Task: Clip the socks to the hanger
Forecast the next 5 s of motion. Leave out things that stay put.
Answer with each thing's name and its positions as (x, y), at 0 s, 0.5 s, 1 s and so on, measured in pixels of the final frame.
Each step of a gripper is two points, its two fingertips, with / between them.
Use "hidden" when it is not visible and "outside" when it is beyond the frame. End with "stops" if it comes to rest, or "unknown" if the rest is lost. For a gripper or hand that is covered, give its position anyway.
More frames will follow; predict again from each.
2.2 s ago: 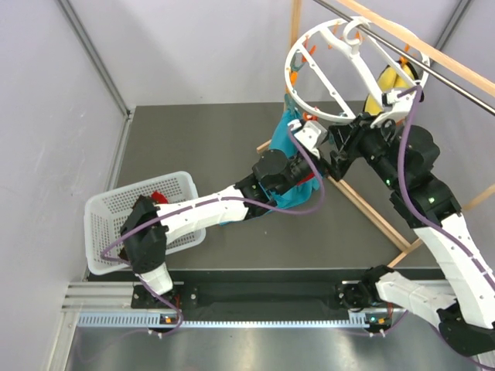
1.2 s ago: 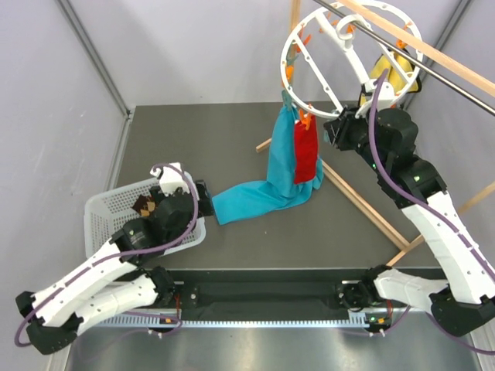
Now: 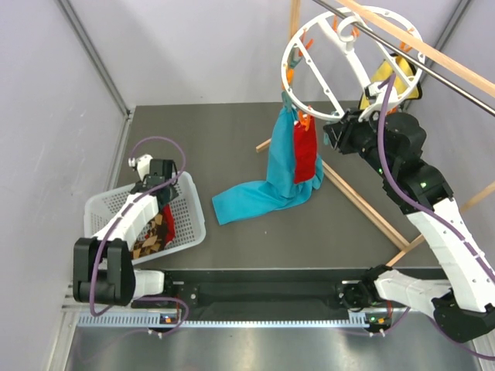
red Christmas sock: (166, 222) (166, 212) (164, 206) (161, 224) (162, 232) (164, 226) (165, 201) (166, 210) (170, 228) (172, 230) (178, 223)
brown argyle sock: (149, 234) (149, 234) (151, 234) (151, 234) (151, 237) (157, 225) (168, 198) (165, 208) (165, 217) stops
brown argyle sock: (148, 239) (148, 239) (151, 239) (151, 239) (149, 243) (153, 236) (166, 215) (163, 223) (160, 235) stops
robot's left gripper: (156, 202)/(167, 196) (159, 184)/(159, 184) (143, 185)/(144, 184) (144, 205)/(160, 192) (161, 229)/(174, 217) (162, 230)/(162, 230) (171, 195)/(171, 195) (155, 204)/(155, 204) (164, 220)/(171, 212) (166, 222)/(173, 214) (168, 222)/(169, 222)

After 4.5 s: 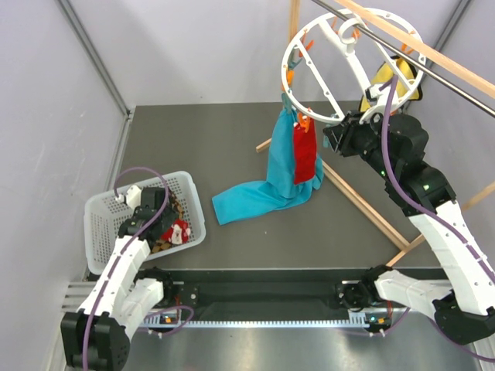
red Christmas sock: (172, 230) (178, 222) (190, 204) (230, 173) (272, 166) (291, 167) (258, 185) (186, 221) (184, 235) (186, 239) (186, 239)
red Christmas sock: (305, 150) (305, 150) (304, 150) (302, 150) (300, 149) (299, 150) (297, 153) (297, 153) (295, 154) (292, 155) (291, 156)
white round clip hanger: (353, 65) (353, 65) (352, 65) (348, 68) (341, 71) (339, 73) (341, 72) (343, 72) (339, 74) (335, 76) (333, 78)
robot's left gripper: (166, 222)/(172, 215) (169, 222)/(169, 222) (184, 194)/(184, 194) (218, 160)/(218, 160) (282, 157)/(282, 157) (291, 146)/(291, 146) (264, 167)/(264, 167) (179, 206)/(179, 206) (218, 180)/(237, 179) (313, 146)/(324, 155) (322, 145)/(325, 148)
robot's right gripper: (327, 129)/(333, 128) (327, 129)/(332, 128) (327, 129)/(332, 128) (324, 130)/(329, 129) (319, 132)/(324, 132) (317, 133)/(321, 133) (320, 133)/(324, 133) (321, 134)/(326, 133) (320, 134)/(325, 134) (315, 136)/(319, 136) (316, 136)/(320, 136)

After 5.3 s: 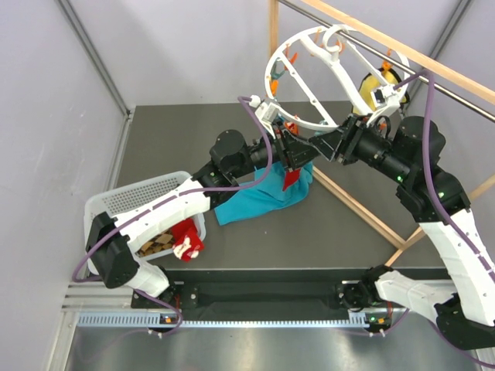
red Christmas sock: (186, 239) (186, 239) (186, 239) (186, 239) (186, 239) (187, 239) (219, 216) (280, 172) (289, 167) (290, 165) (293, 165)
red Christmas sock: (292, 156) (290, 155) (289, 155) (287, 155) (287, 155) (287, 155) (287, 154) (286, 150) stops
white round clip hanger: (336, 78) (336, 78) (333, 77) (331, 74) (330, 73) (330, 73) (329, 74) (326, 75) (329, 76) stops
robot's left gripper: (322, 146)/(325, 149) (321, 146)/(324, 149) (277, 149)/(288, 154) (210, 211)/(222, 210) (180, 236)/(192, 233) (186, 239)/(186, 239) (218, 199)/(218, 199) (280, 160)/(280, 160) (288, 149)/(288, 149) stops
robot's right gripper: (311, 138)/(322, 137) (317, 137)/(318, 137) (317, 137)/(317, 137) (315, 138)/(316, 138) (313, 138)/(314, 138) (314, 138)/(314, 138) (313, 138)/(314, 138) (310, 133)/(310, 133) stops

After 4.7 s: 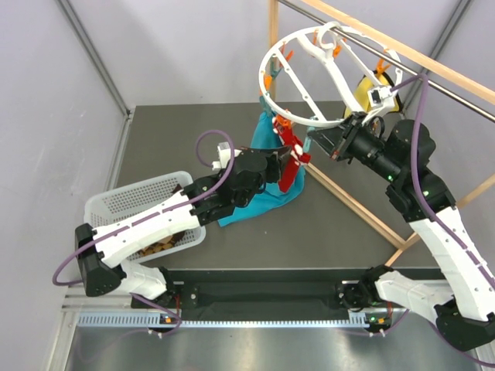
red Christmas sock: (293, 165) (293, 166) (298, 163) (299, 163) (296, 163) (294, 163) (323, 170) (325, 161) (332, 162) (325, 164) (317, 166)
red Christmas sock: (287, 147) (287, 147) (289, 148) (289, 148) (290, 148) (290, 147) (293, 151) (297, 152) (309, 157) (307, 156) (302, 154)
white round clip hanger: (330, 77) (330, 76) (336, 76) (337, 77) (342, 77) (343, 77) (340, 74) stops
robot's left gripper: (290, 148)/(290, 148) (290, 148)/(290, 148) (296, 147)/(296, 147) (296, 147)/(296, 147) (296, 148)/(296, 148) (294, 145)/(295, 143) (287, 161)/(305, 152) (336, 178)/(355, 192) (355, 181)/(374, 194) (310, 163)/(332, 167) (288, 156)/(311, 156)
robot's right gripper: (311, 132)/(312, 132) (311, 133)/(312, 133) (314, 135)/(314, 135) (313, 137)/(316, 136) (307, 145)/(317, 142) (311, 156)/(333, 150) (342, 170)/(367, 158) (373, 162)/(407, 157) (371, 141)/(395, 138) (350, 141)/(375, 137) (339, 142)/(359, 137)

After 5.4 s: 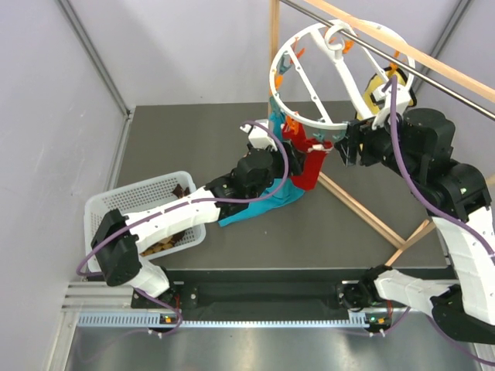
red Christmas sock: (312, 165) (308, 164) (306, 163) (304, 161) (301, 160) (295, 162) (291, 163) stops
red Christmas sock: (295, 151) (290, 149) (289, 149) (287, 148) (285, 148) (281, 147) (278, 147) stops
white round clip hanger: (342, 75) (339, 71) (335, 68) (333, 69) (333, 69) (330, 72) stops
robot's left gripper: (282, 155)/(304, 154) (282, 158)/(304, 157) (283, 160)/(304, 158) (283, 159)/(304, 158) (271, 167)/(290, 169) (269, 168)/(284, 175) (285, 158)/(301, 165) (301, 147)/(316, 151) (315, 145)/(319, 146) stops
robot's right gripper: (337, 142)/(360, 135) (322, 144)/(340, 135) (322, 134)/(337, 127) (324, 129)/(328, 127) (325, 128)/(329, 127) (317, 131)/(321, 131) (312, 135)/(316, 135) (310, 136)/(314, 135) (311, 136)/(314, 136) (306, 136)/(316, 135) (305, 135)/(317, 134)

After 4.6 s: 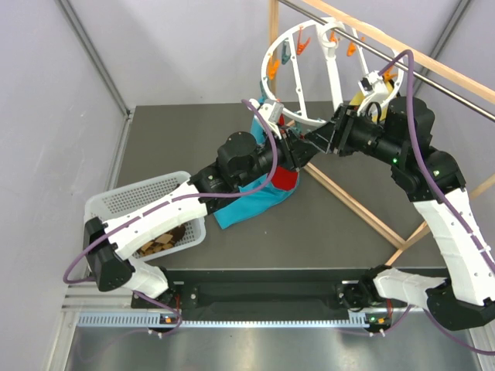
red Christmas sock: (288, 163) (289, 160) (290, 159) (290, 160) (290, 160) (290, 160) (290, 160) (290, 160) (289, 160) (287, 159) (279, 167)
red Christmas sock: (278, 147) (276, 145) (275, 144) (275, 144) (275, 145) (275, 145) (275, 145) (275, 145) (273, 144) (270, 143) (264, 155)
brown argyle sock: (173, 216) (173, 216) (173, 216) hidden (173, 216) (173, 216) (173, 216) (181, 187) (219, 171) (284, 227) (300, 198)
white round clip hanger: (332, 72) (327, 71) (327, 69) (328, 69) (328, 69) (328, 69) (328, 69) (328, 69) (327, 70) (325, 72) (309, 80)
robot's left gripper: (317, 146)/(320, 147) (318, 145)/(321, 146) (301, 145)/(315, 147) (218, 171)/(235, 170) (167, 206)/(177, 201) (176, 193)/(184, 188) (176, 190)/(182, 187) (173, 180)/(173, 180) (217, 143)/(217, 143) (290, 193)/(290, 193) (306, 179)/(306, 179)
robot's right gripper: (306, 136)/(316, 135) (306, 134)/(316, 134) (313, 132)/(313, 132) (314, 132)/(315, 132) (314, 133)/(315, 133) (314, 133)/(315, 133) (314, 133)/(315, 133) (314, 134)/(315, 134) (314, 134)/(315, 134) (312, 134)/(313, 134) (305, 142)/(305, 142)

